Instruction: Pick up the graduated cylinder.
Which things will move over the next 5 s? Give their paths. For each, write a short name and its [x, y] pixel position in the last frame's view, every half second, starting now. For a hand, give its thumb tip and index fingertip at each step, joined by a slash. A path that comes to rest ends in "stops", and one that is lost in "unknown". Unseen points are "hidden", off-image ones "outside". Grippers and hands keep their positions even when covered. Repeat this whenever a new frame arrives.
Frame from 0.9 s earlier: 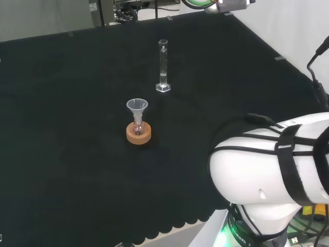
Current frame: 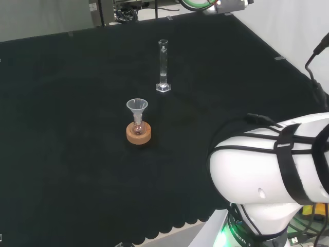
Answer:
five-fingered robot hand: outside outside outside [170, 18]/[176, 1] outside outside [174, 38]/[174, 16] [182, 45]/[183, 22] [175, 60]/[173, 37] [171, 65]/[167, 44] [168, 67]/[165, 46]

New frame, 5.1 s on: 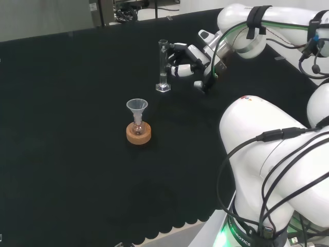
glass graduated cylinder: [163, 66] [163, 66] [163, 66] [163, 66] [164, 66] [167, 64] [170, 62] [171, 58] [174, 61] [179, 66] [181, 72]
five-fingered robot hand: [167, 67]/[164, 47] [163, 68]/[161, 48] [159, 67]/[157, 49] [159, 67]/[157, 51] [160, 67]/[157, 54] [162, 65]/[160, 56] [165, 63]/[163, 55] [165, 60]/[164, 52] [168, 63]/[167, 56] [172, 69]/[169, 61] [176, 76]/[171, 67]

